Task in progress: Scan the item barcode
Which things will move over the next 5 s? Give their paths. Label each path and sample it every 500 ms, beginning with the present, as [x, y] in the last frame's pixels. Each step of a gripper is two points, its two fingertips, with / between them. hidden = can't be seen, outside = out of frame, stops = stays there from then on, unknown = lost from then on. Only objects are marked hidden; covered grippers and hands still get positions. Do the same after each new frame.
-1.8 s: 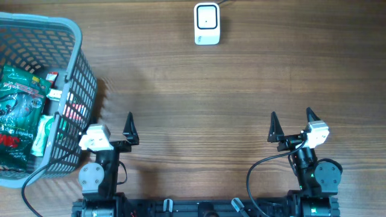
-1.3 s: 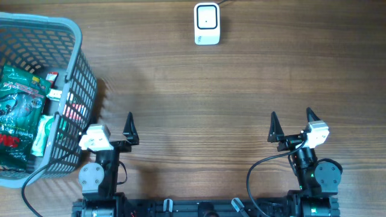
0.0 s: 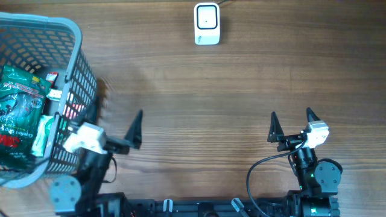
small jar with green lid: [58, 128] [58, 128] [58, 128] [58, 128] [58, 128] hidden hidden [199, 74] [240, 68] stops
robot's left gripper: [94, 98]/[134, 109] [54, 42]/[97, 35] outside/[13, 94] [47, 142]/[57, 112] [48, 143]/[57, 117] [52, 140]/[59, 120] outside [162, 42]/[185, 32] [196, 48]/[220, 43] [213, 49]/[243, 46] [222, 59]/[249, 57]

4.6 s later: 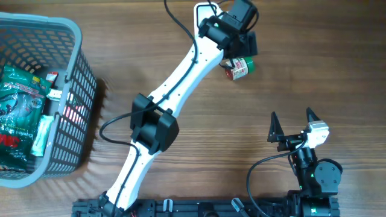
small jar with green lid: [240, 68] [240, 68] [238, 69] [231, 77] [214, 104] [233, 125] stops
robot's left gripper: [218, 50]/[248, 47] [222, 60]/[250, 56] [226, 69]/[252, 63] [221, 74]/[241, 71] [204, 101]/[224, 103] [216, 114]/[244, 121] [146, 32]/[183, 18] outside [50, 131]/[58, 103] [65, 118]/[65, 118] outside

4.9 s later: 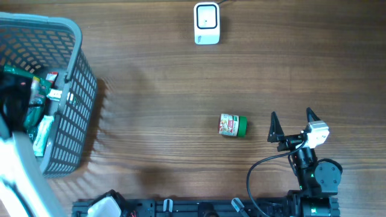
pink tissue pack: hidden [160, 115] [172, 120] [192, 129] stops
robot's left gripper: [7, 86]/[7, 86] [124, 109]/[124, 109] [164, 108]/[164, 108] [153, 84]/[185, 84] outside [33, 95]/[51, 70] [50, 101]/[65, 81] [58, 95]/[63, 88] [45, 85]/[50, 77] [53, 94]/[60, 86] [58, 94]/[60, 92]

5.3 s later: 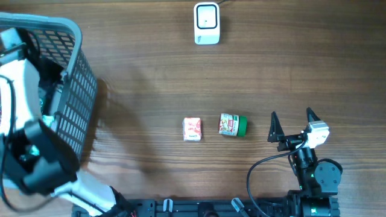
slim green and white pack: hidden hidden [203, 92] [205, 97] [207, 99] stops
large green 3M glove bag: hidden hidden [19, 117] [19, 117] [19, 117] [20, 118] [22, 120] [25, 122] [79, 106] [146, 85] [169, 100]
robot's left gripper: [45, 82]/[47, 79] [46, 54]/[49, 51] [170, 68]/[172, 66] [201, 99]/[208, 88] [50, 66]/[64, 25] outside [24, 121]/[16, 92] [18, 126]/[18, 126] outside [140, 79]/[140, 79] [168, 104]/[168, 104]

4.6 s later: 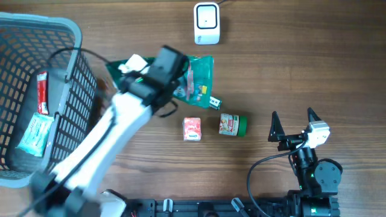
large green 3M glove bag: [160, 81] [171, 105] [168, 101] stops
light teal wipes packet: [36, 134] [36, 134] [36, 134] [36, 134] [36, 134] [36, 134] [32, 133] [92, 114] [195, 83] [249, 77] [248, 92]
robot's left gripper: [155, 82]/[155, 82] [169, 106]/[169, 106] [166, 106]/[167, 102] [151, 90]/[158, 57] outside [17, 136]/[34, 110] [32, 128]/[32, 128] [8, 52]/[9, 52] [187, 61]/[187, 62] [257, 89]/[257, 89] [237, 76]/[259, 91]

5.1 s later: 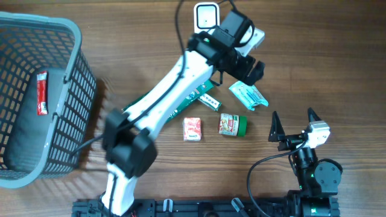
red stick sachet: [42, 93] [42, 93] [42, 93] [45, 92] [24, 74] [51, 77] [115, 99] [179, 121] stops
robot's left gripper: [233, 58]/[258, 75] outside/[32, 13] outside/[26, 68] [28, 93]/[47, 80] [40, 91]/[40, 91] [139, 50]/[139, 50] [172, 100]/[180, 97] outside outside outside outside

